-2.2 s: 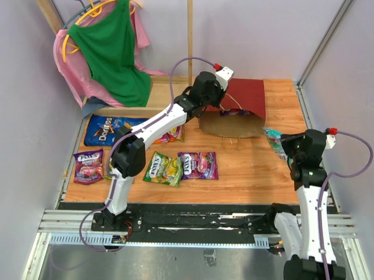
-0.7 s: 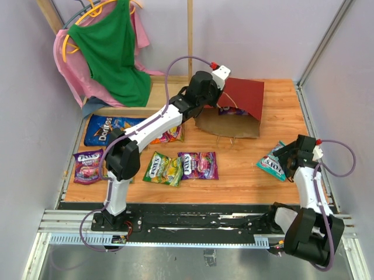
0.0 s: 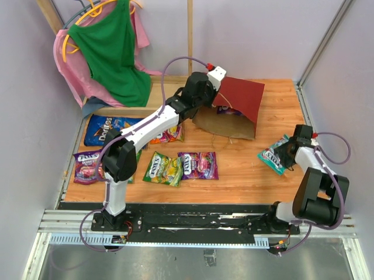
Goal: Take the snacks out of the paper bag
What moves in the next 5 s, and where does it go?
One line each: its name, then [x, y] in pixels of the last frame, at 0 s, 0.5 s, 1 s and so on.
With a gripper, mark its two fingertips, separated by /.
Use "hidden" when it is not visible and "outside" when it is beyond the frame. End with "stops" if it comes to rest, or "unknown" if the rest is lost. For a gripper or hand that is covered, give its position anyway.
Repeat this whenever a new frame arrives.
red paper bag: [229, 108] [228, 107] [227, 106] stops
teal Fox's candy packet: [278, 155] [277, 140] [275, 126] [273, 113] [269, 110] [268, 109] [268, 110] [269, 107] [270, 104] [272, 103] [273, 103]
robot's left gripper: [214, 94]/[215, 94] [212, 93]/[213, 93] [206, 92]/[207, 92] [205, 91]/[206, 91] [207, 83]/[208, 84] [204, 78]/[204, 78] [202, 81]/[203, 82] [203, 83]/[204, 83] [203, 81]/[204, 81] [200, 93]/[201, 93] [201, 91]/[202, 91]
robot's right gripper: [277, 154]/[282, 162] [274, 136]/[280, 141] [268, 119]/[281, 123] [260, 108]/[276, 111] [256, 100]/[270, 105] [263, 99]/[278, 106] [261, 108]/[276, 113] [263, 112]/[275, 115] [263, 105]/[277, 109] [255, 94]/[272, 100] [241, 103]/[260, 107]

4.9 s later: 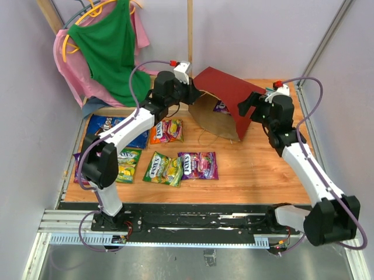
red paper bag: [226, 103] [226, 104] [228, 106] [230, 108] [232, 110] stops
robot's left gripper: [201, 92]/[201, 93] [209, 87]/[210, 87] [213, 86]/[214, 87] [231, 99]/[232, 100] [241, 113]/[243, 114] [243, 106]/[245, 107] [242, 107]/[244, 108] [234, 107]/[236, 108] [233, 100]/[235, 102] [225, 98]/[238, 111] [222, 112]/[229, 132]
robot's right gripper: [240, 104]/[257, 109] [238, 114]/[255, 117] [251, 109]/[270, 113] [258, 135]/[279, 136] [247, 151]/[261, 150] [225, 150]/[240, 149] [227, 144]/[240, 149] [225, 138]/[232, 147] [224, 132]/[229, 141] [227, 124]/[230, 134] [229, 127]/[231, 137]

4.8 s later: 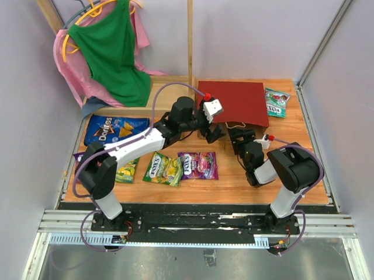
robot's left gripper: [217, 115]/[226, 134] [231, 116]/[236, 135] [236, 125]/[236, 125] [238, 116]/[238, 116] [243, 106]/[243, 106] [244, 101]/[244, 101] [244, 103]/[244, 103] [245, 101]/[245, 101] stops
robot's right gripper: [229, 127]/[231, 137] [227, 128]/[230, 138] [227, 128]/[230, 138] [227, 128]/[229, 137] [225, 123]/[228, 132] [228, 125]/[231, 134] [219, 119]/[222, 128] [223, 119]/[226, 129] [224, 116]/[228, 128] [225, 110]/[228, 123] [227, 107]/[228, 116]

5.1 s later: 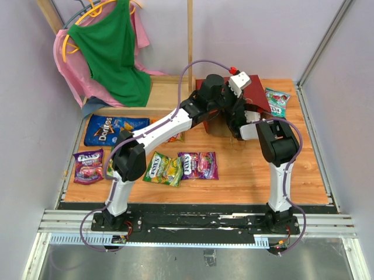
purple Fox's candy packet: hidden hidden [228, 129] [252, 159] [275, 169] [288, 165] [284, 161] [281, 159] [281, 156] [284, 155] [289, 150]
robot's left gripper: [246, 101]/[246, 101] [245, 102]/[245, 102] [244, 100]/[244, 100] [241, 97]/[241, 97] [239, 99]/[239, 99] [235, 100]/[235, 100] [237, 102]/[237, 102] [238, 102]/[238, 102] [237, 103]/[237, 103] [236, 105]/[236, 105] [234, 106]/[234, 106]
robot's right gripper: [227, 108]/[228, 114] [227, 116]/[227, 116] [226, 134]/[226, 134] [255, 147]/[255, 147] [278, 161]/[278, 162] [293, 149]/[293, 149] [285, 154]/[285, 154] [268, 148]/[271, 158] [282, 137]/[285, 145] [284, 152]/[285, 159] [286, 147]/[287, 152]

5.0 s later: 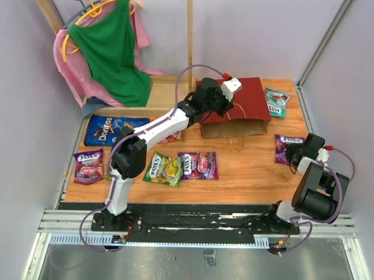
purple Fox's candy packet: [289, 150] [290, 149] [290, 149] [290, 149] [291, 148] [291, 147] [286, 142] [283, 139] stops
robot's left gripper: [234, 106]/[234, 106] [229, 102]/[229, 102] [230, 103]/[230, 103] [229, 104]/[229, 104] [225, 102]/[225, 102] [222, 104]/[222, 105] [220, 106]/[220, 106] [222, 102]/[222, 102] [226, 100]/[226, 100] [236, 93]/[236, 93] [235, 94]/[235, 94]
robot's right gripper: [287, 146]/[287, 151] [293, 132]/[293, 137] [299, 123]/[300, 135] [297, 141]/[299, 160] [298, 135]/[304, 154] [290, 133]/[300, 148] [285, 127]/[297, 142] [279, 119]/[291, 134] [285, 99]/[296, 116] [254, 121]/[268, 135] [227, 130]/[240, 138]

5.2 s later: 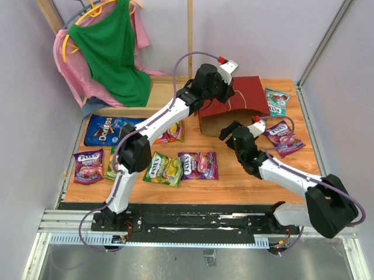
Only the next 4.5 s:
robot's left gripper: [234, 93]/[234, 93] [232, 92]/[232, 92] [231, 91]/[231, 91] [229, 92]/[230, 93] [228, 91]/[230, 92] [227, 90]/[229, 91] [227, 88]/[229, 89] [218, 100]/[229, 108] [223, 102]/[229, 119] [236, 109]/[241, 121]
robot's right gripper: [223, 130]/[236, 138] [214, 130]/[224, 137] [216, 125]/[224, 133] [212, 123]/[220, 131] [215, 123]/[220, 132] [218, 119]/[222, 127] [216, 111]/[219, 120] [216, 108]/[218, 118] stops

